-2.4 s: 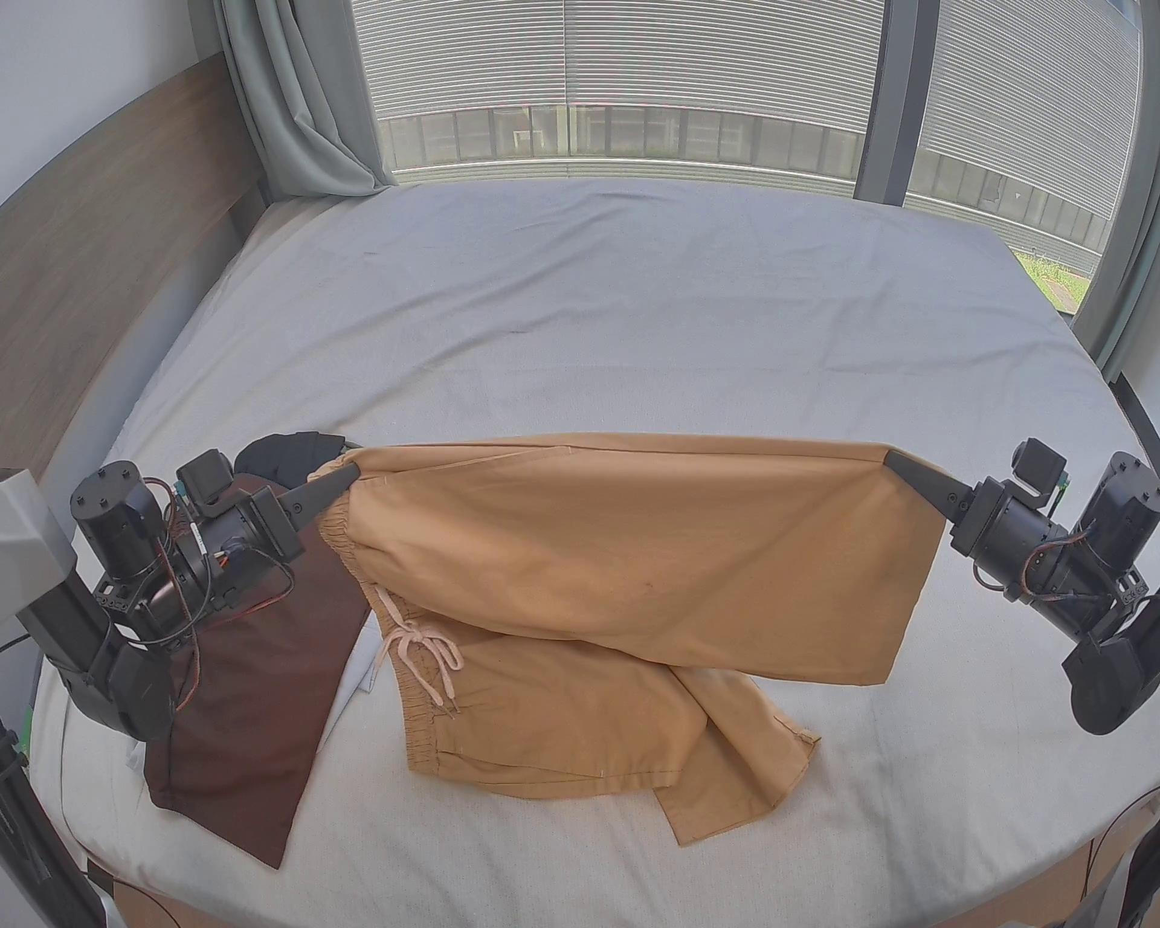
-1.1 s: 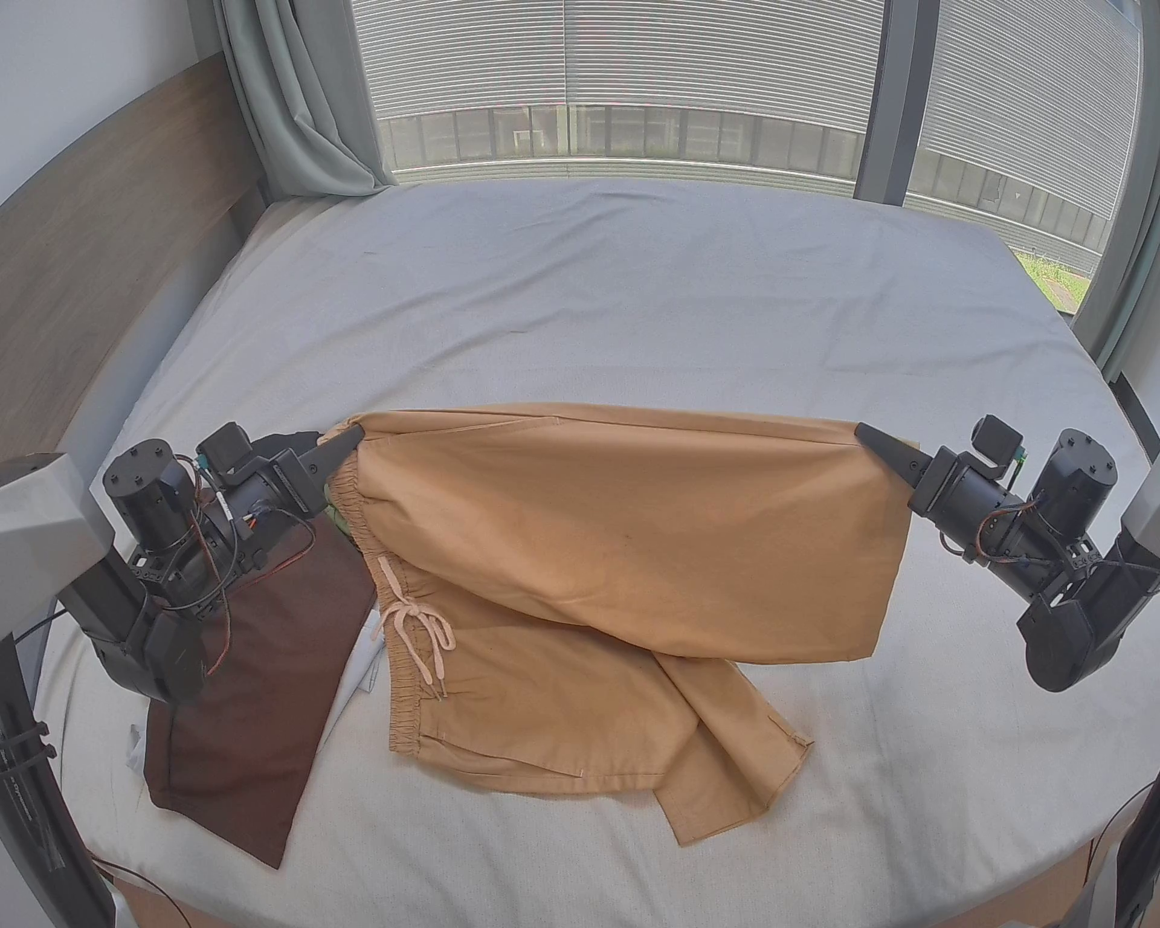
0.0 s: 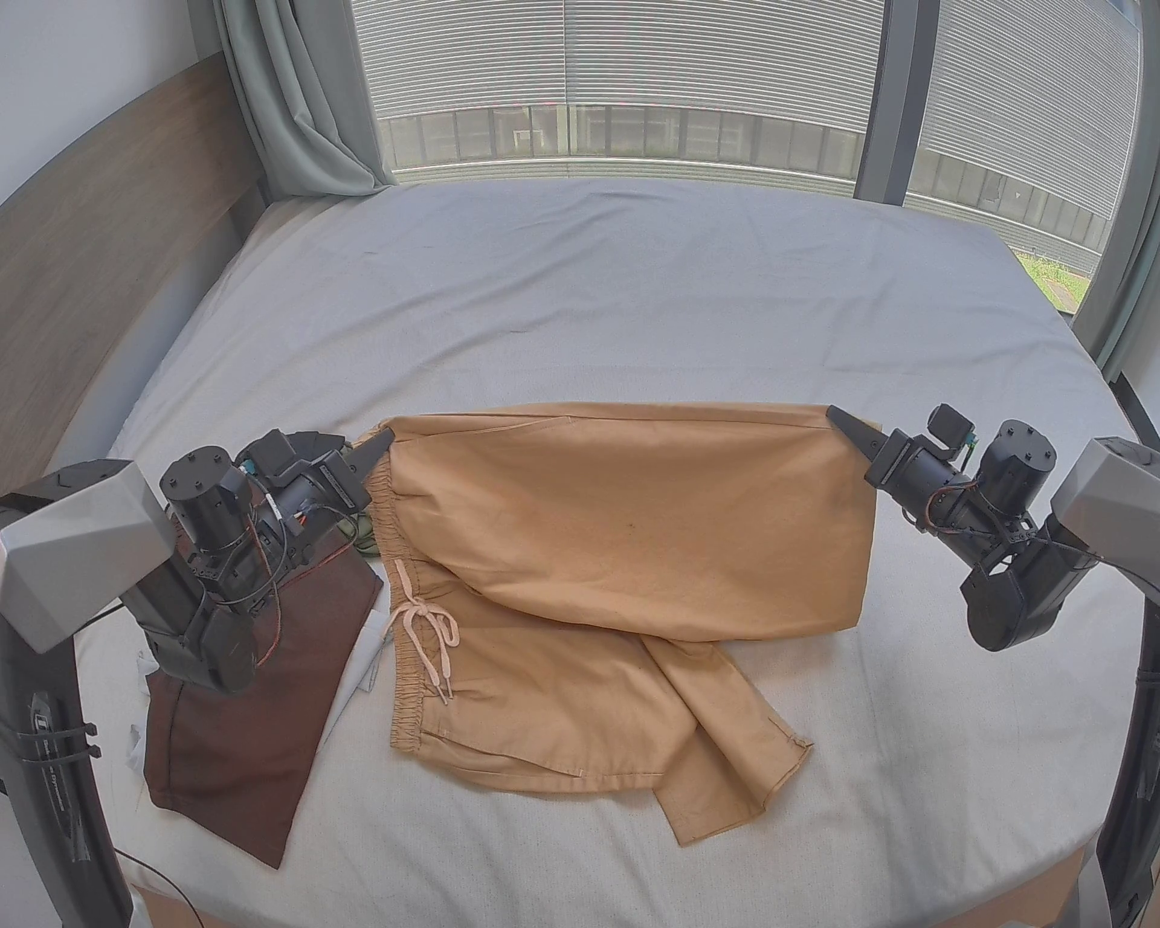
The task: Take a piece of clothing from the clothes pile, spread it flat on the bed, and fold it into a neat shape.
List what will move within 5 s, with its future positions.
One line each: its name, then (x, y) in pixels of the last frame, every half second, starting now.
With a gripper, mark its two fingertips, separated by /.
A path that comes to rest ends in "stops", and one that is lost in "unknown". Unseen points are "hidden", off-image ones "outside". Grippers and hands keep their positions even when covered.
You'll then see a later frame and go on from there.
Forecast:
tan drawstring shorts: (614, 580) (607, 578) (608, 578) (603, 585) (594, 609) stops
robot's left gripper: (384, 438)/(387, 436) (376, 436)/(378, 435) (382, 444)/(385, 443) (379, 447)/(398, 437) (372, 463)/(413, 435) (353, 513)/(395, 483) (332, 547)/(365, 534) (325, 557)/(360, 582) (321, 587)/(351, 620) (320, 601)/(354, 635) (328, 615)/(364, 654)
robot's right gripper: (834, 408)/(836, 409) (816, 395)/(817, 396) (810, 394)/(811, 395) (795, 391)/(810, 396) (783, 411)/(818, 425) (780, 446)/(818, 458) (786, 493)/(826, 501) (796, 544)/(834, 547) (802, 565)/(839, 568) (798, 604)/(836, 605) (791, 655)/(831, 659)

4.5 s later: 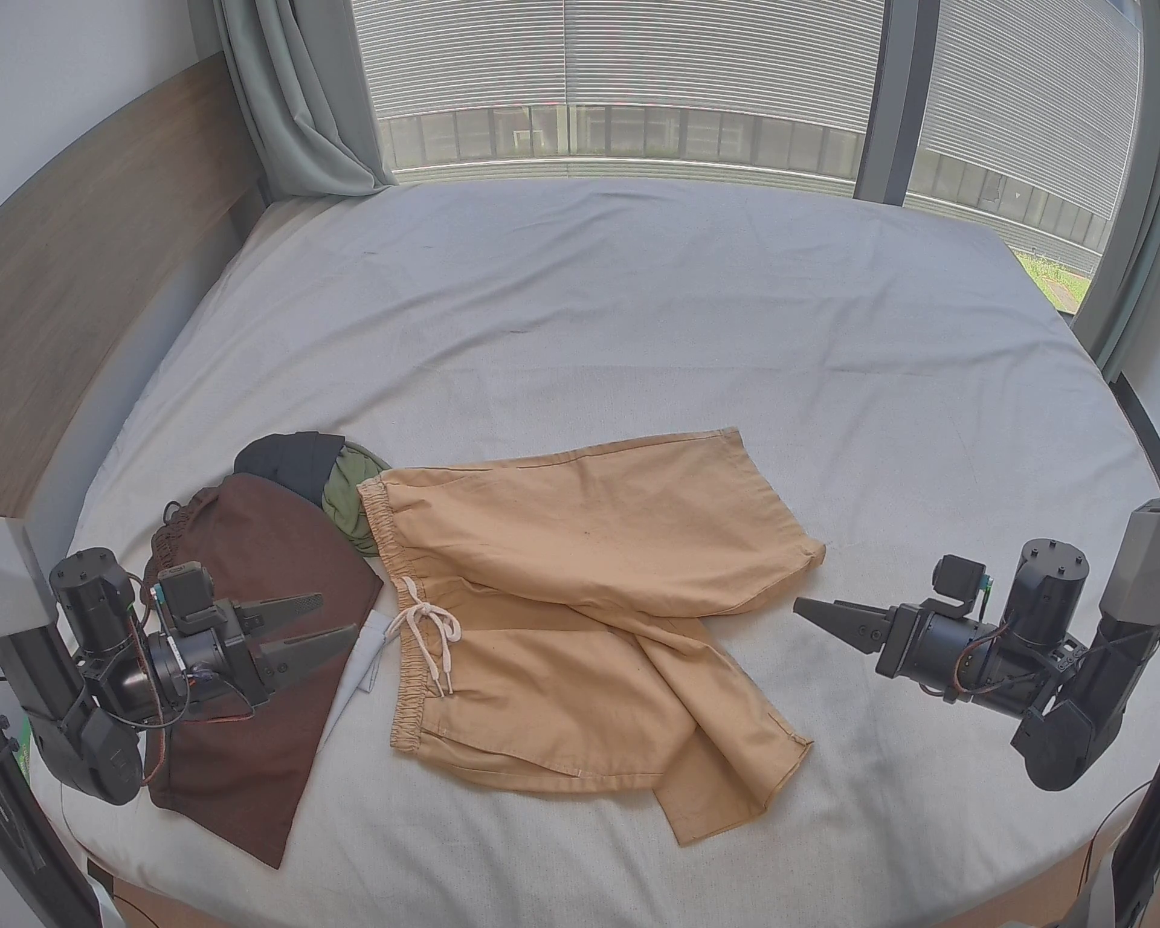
robot's left gripper: (320, 600)/(353, 633) (327, 615)/(363, 653) stops
robot's right gripper: (799, 601)/(836, 602) (791, 650)/(831, 654) (784, 707)/(826, 713) (771, 745)/(815, 751) (748, 738)/(792, 750) (756, 711)/(798, 724) (798, 711)/(801, 711) (803, 649)/(805, 650) (806, 619)/(808, 619) (810, 603)/(812, 604) (818, 594)/(820, 595)

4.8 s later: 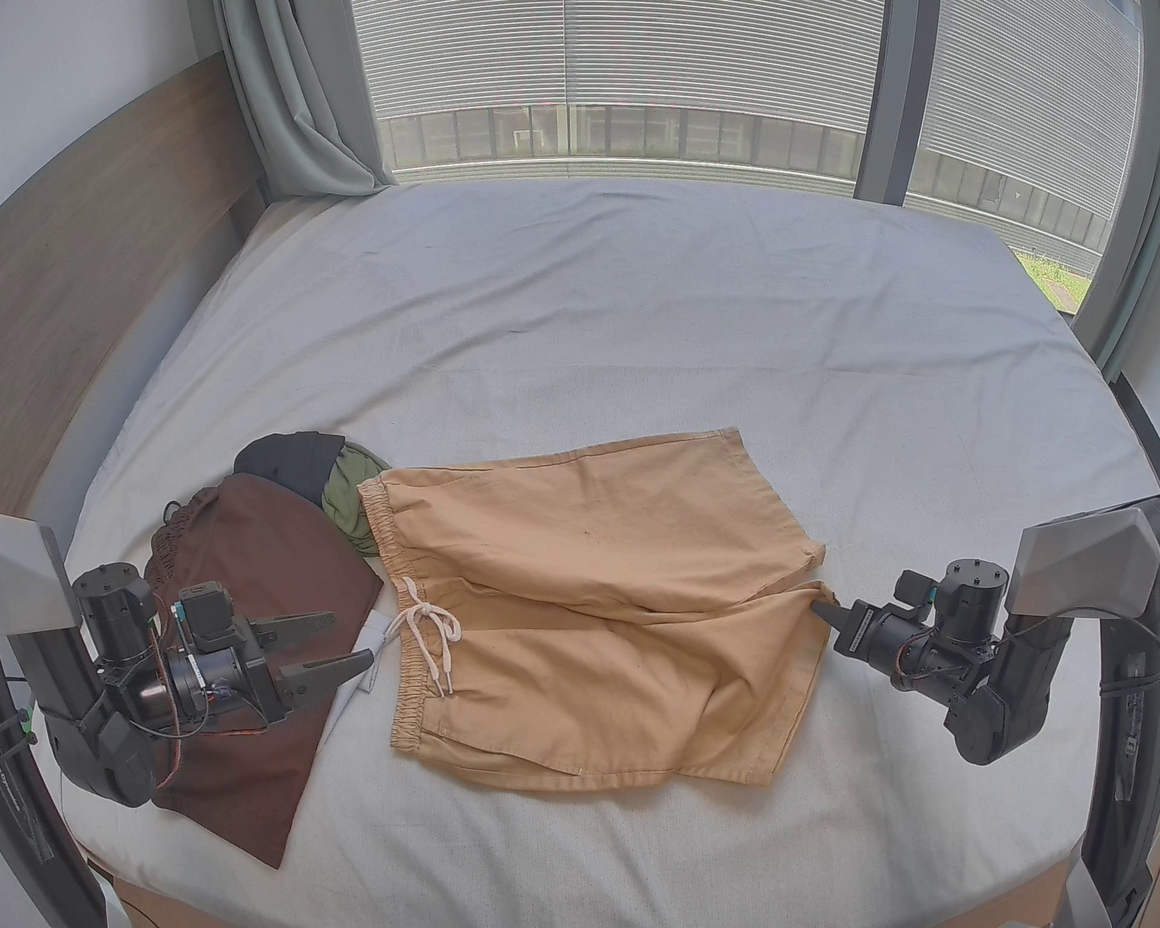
robot's left gripper: (333, 619)/(368, 657) (333, 619)/(368, 657) (332, 619)/(368, 657) (333, 619)/(369, 658) (334, 621)/(370, 660) (335, 623)/(371, 662) (335, 624)/(371, 662) (335, 623)/(370, 662) (335, 624)/(370, 662) (338, 631)/(373, 669) (346, 652)/(382, 690)
robot's right gripper: (816, 600)/(818, 601) (811, 597)/(813, 598) (791, 600)/(834, 612) (793, 674)/(841, 669) (782, 731)/(830, 715) (765, 755)/(813, 737) (748, 770)/(796, 754) (732, 771)/(780, 758) (755, 759)/(760, 758) (786, 758)/(789, 757) (820, 751)/(823, 751)

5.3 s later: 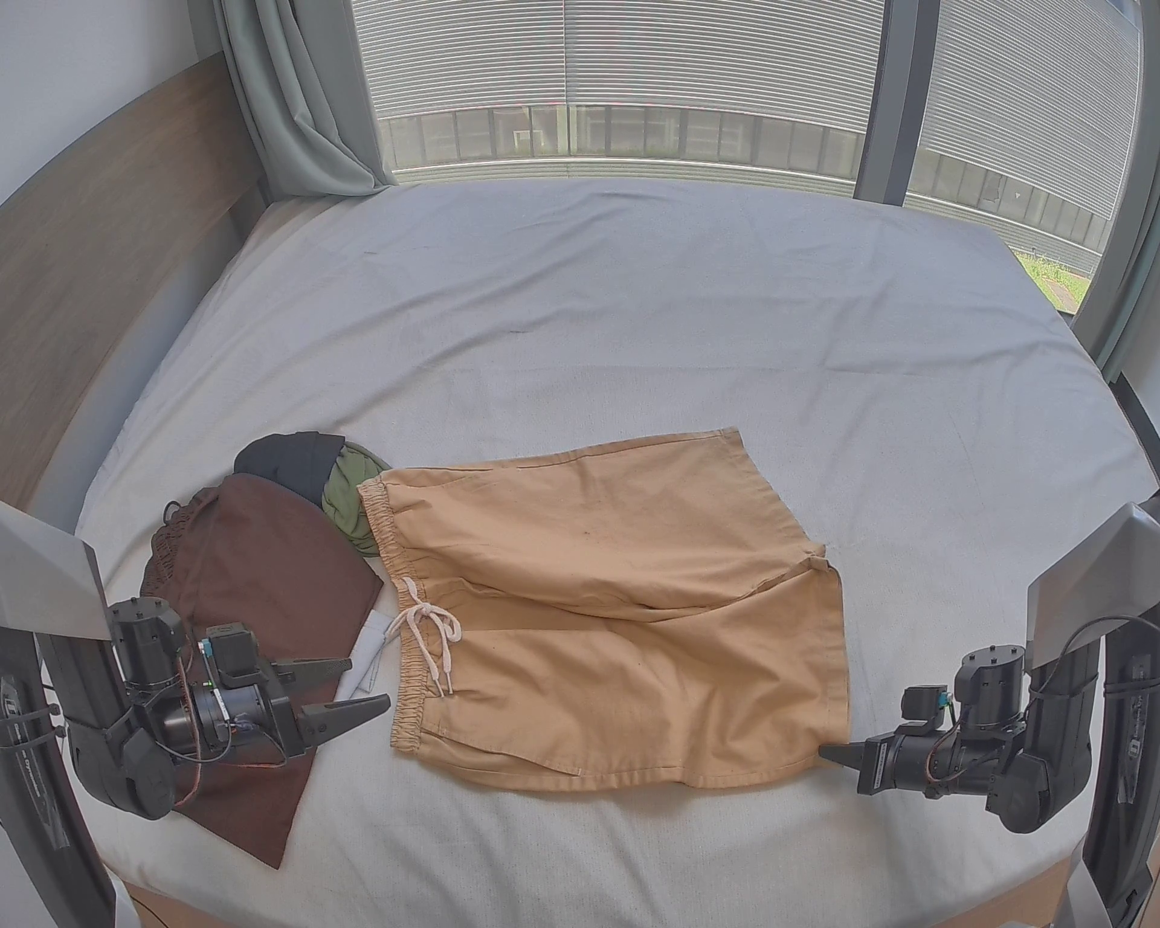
tan drawstring shorts: (611, 613) (611, 613) (611, 613) (611, 613) (611, 613) (611, 614) (607, 625) (607, 636) stops
robot's left gripper: (350, 665)/(386, 703) (359, 696)/(394, 728) (377, 719)/(412, 746) (394, 732)/(432, 746) (411, 729)/(452, 737) (425, 738)/(429, 738) (404, 756)/(408, 756) (392, 775)/(396, 776) (382, 766)/(414, 776) (382, 772)/(422, 785) (400, 779)/(403, 780)
robot's right gripper: (822, 748)/(824, 747) (820, 746)/(823, 745) (819, 745)/(822, 744) (818, 746)/(821, 746) (818, 747)/(821, 746) (820, 749)/(823, 748) (838, 760)/(840, 759) (843, 773)/(845, 772) (827, 781)/(854, 768) (813, 788)/(863, 764) (807, 793)/(855, 768)

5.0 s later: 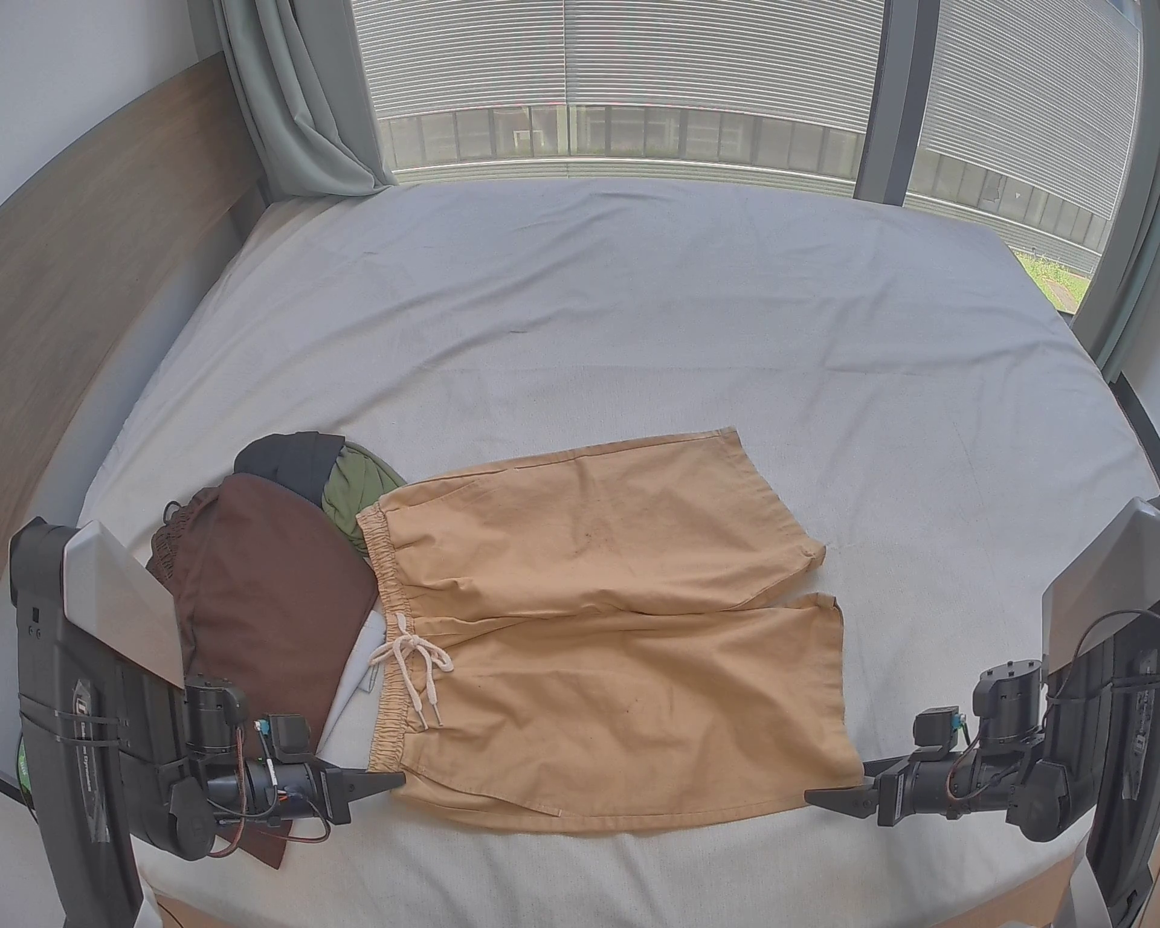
tan drawstring shorts: (607, 640) (607, 640) (607, 643) (609, 656) (609, 658) (607, 645) (604, 634) (604, 625) (602, 612) (601, 599) (601, 587)
robot's left gripper: (400, 779)/(403, 780) (400, 779)/(403, 780) (394, 791)/(397, 792) (391, 804)/(394, 806) (386, 822)/(389, 824) (393, 776)/(396, 778) (399, 740)/(402, 742) (400, 714)/(403, 716) (397, 684)/(400, 684) (391, 658)/(393, 658) (386, 640)/(388, 640)
robot's right gripper: (807, 793)/(855, 768) (831, 783)/(835, 781) (837, 787)/(839, 786) (847, 808)/(850, 806) (851, 796)/(853, 794) (843, 751)/(845, 749) (840, 715)/(842, 713) (843, 696)/(845, 695) (840, 678)/(841, 678) (842, 653)/(844, 653) (851, 621)/(852, 621)

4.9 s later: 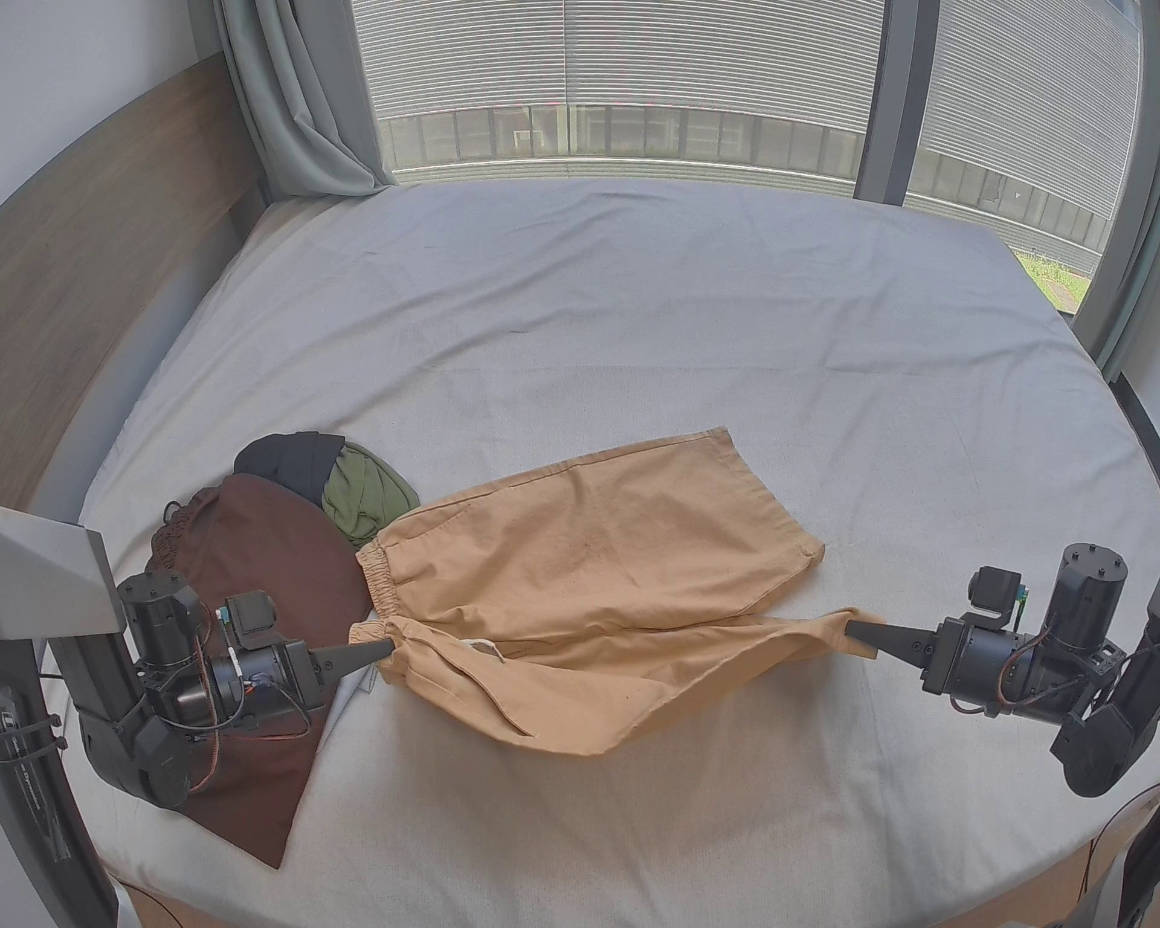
tan drawstring shorts: (600, 589) (605, 580) (613, 571) (616, 562) (620, 555) (616, 547) (614, 546) (613, 549) (611, 551) (603, 555) (600, 556)
robot's left gripper: (388, 647)/(390, 647) (383, 627)/(386, 626) (378, 608)/(380, 607) (371, 591)/(373, 589) (363, 576)/(366, 574) (362, 566)/(365, 564) (368, 563)/(370, 560) (375, 566)/(377, 564) (375, 565)/(377, 562) (357, 569)/(387, 532) (355, 559)/(386, 521)
robot's right gripper: (849, 624)/(850, 624) (855, 591)/(856, 591) (850, 547)/(851, 548) (841, 500)/(842, 500) (821, 452)/(823, 452) (796, 412)/(797, 413) (775, 405)/(777, 406) (769, 411)/(771, 412) (757, 416)/(758, 417) (740, 397)/(775, 415) (710, 414)/(753, 437)

